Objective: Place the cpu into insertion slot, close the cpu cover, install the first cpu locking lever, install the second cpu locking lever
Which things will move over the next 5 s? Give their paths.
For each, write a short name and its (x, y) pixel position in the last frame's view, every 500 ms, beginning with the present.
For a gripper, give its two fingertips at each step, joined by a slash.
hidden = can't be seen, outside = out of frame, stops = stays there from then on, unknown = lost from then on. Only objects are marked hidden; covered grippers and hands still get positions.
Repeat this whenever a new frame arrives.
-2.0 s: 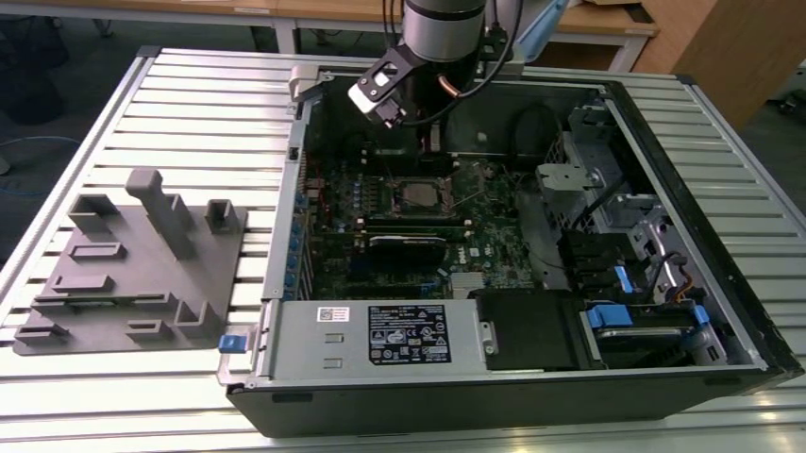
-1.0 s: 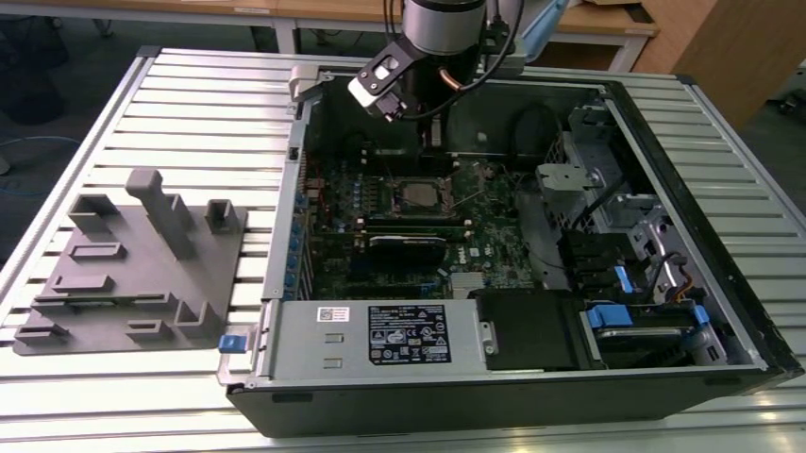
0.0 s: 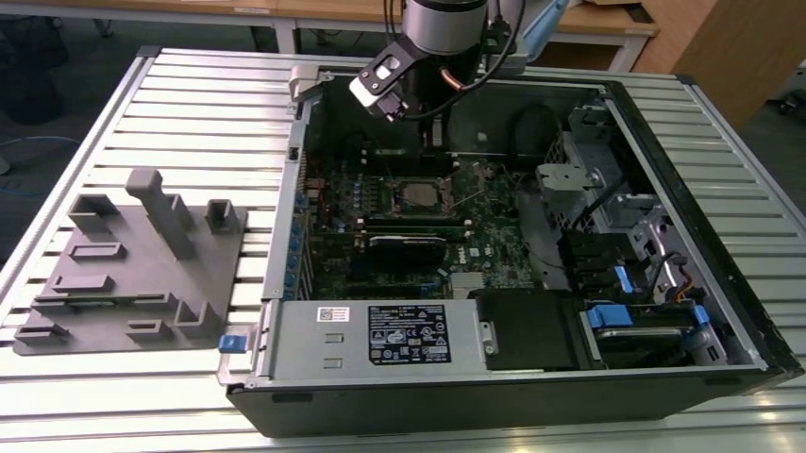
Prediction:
gripper: (429, 175)/(429, 174) (431, 175)/(431, 174) (435, 175)/(435, 174) (440, 175)/(440, 174) (445, 175)/(445, 174) (450, 175)/(449, 174) (455, 174)/(455, 174) (462, 174)/(462, 174) (469, 174)/(469, 174) (476, 174)/(476, 174) (482, 174)/(482, 174)

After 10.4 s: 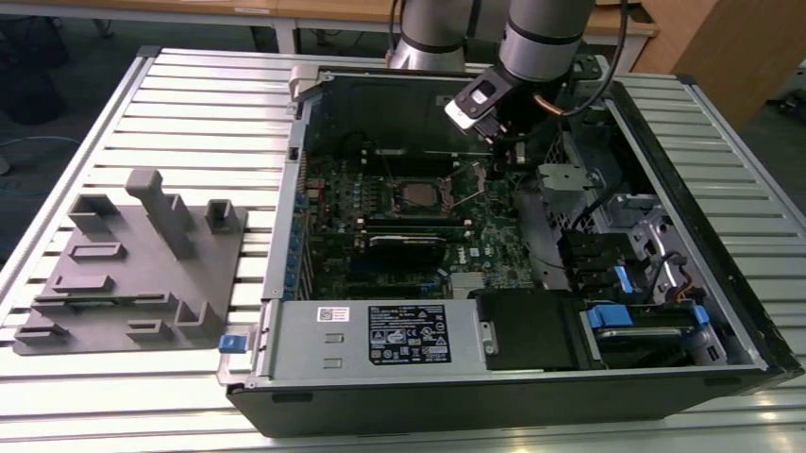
metal cpu locking lever: (471, 189) (471, 189) (471, 189) (471, 189) (469, 187) (466, 185) (462, 183) (456, 181) (450, 179) (444, 179) (440, 179)
gripper: (495, 186)/(495, 185) (495, 188)/(495, 188) (495, 188)/(495, 188) (493, 188)/(493, 188) (491, 188)/(490, 188) (487, 188)/(487, 188) (480, 188)/(480, 188) (472, 188)/(472, 188) (464, 188)/(464, 188) (455, 188)/(455, 188) (448, 188)/(448, 188)

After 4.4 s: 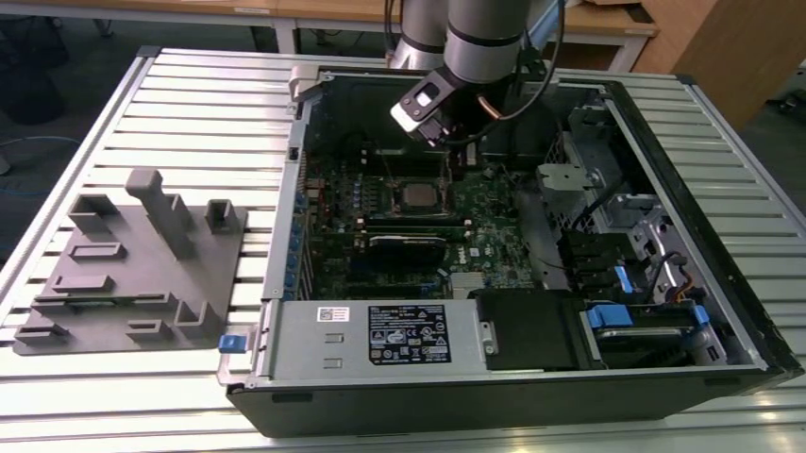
metal cpu locking lever: (445, 179) (441, 179) (440, 179) (440, 179) (439, 179) (439, 179) (438, 179) (433, 180) (429, 181) stops
gripper: (457, 188)/(457, 188) (449, 188)/(449, 188) (448, 188)/(448, 188) (447, 188)/(447, 188) (444, 188)/(444, 188) (444, 188)/(444, 188) (442, 188)/(442, 188) (435, 189)/(435, 189) (428, 191)/(428, 190) stops

